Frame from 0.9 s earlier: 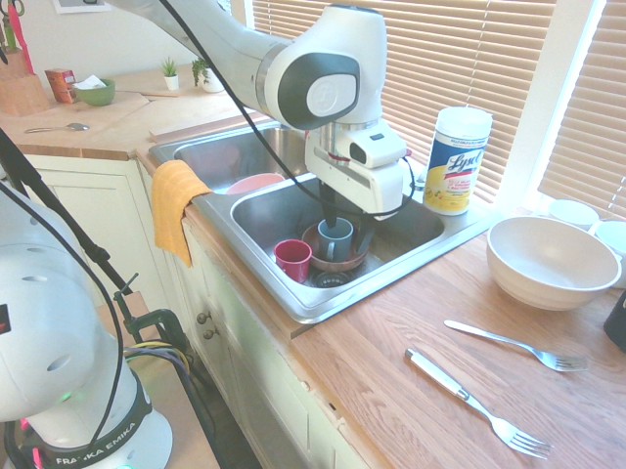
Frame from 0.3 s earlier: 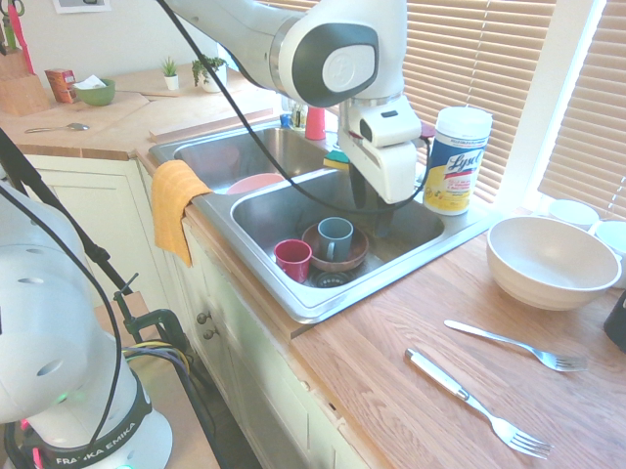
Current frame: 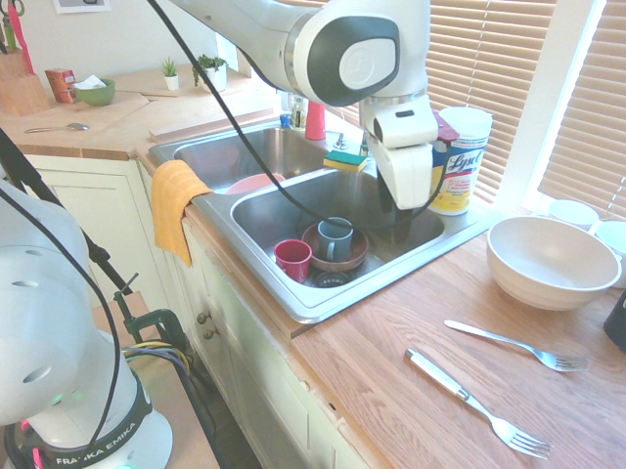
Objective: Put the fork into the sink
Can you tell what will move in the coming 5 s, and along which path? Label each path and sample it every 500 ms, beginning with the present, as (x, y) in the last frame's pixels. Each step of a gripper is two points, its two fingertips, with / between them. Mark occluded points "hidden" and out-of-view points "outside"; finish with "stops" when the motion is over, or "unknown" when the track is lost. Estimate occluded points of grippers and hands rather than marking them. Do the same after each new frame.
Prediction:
large fork with thick handle: (477, 404) (477, 404) (477, 404) (477, 404) (477, 404) (479, 405) (487, 404) (461, 306) (414, 228) (370, 220) (355, 239)
gripper: (400, 238)/(387, 210) (444, 298)/(450, 260) (410, 352)/(429, 311) (423, 380)/(443, 338) (425, 386)/(445, 348) (416, 378)/(429, 359) (422, 372)/(425, 368) (436, 300)/(436, 299) (352, 189)/(352, 188) (337, 213)/(337, 213) (339, 248)/(338, 248)

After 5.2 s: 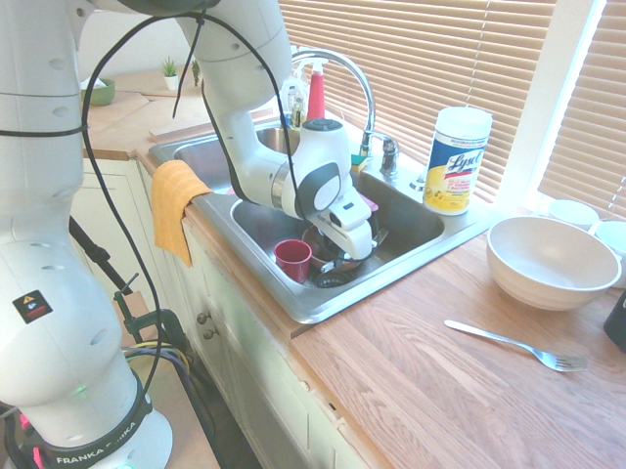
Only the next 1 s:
large fork with thick handle: (354, 252) (352, 260) (349, 268)
gripper: (338, 259)/(338, 259) (332, 274)/(331, 274) (332, 280)/(330, 279)

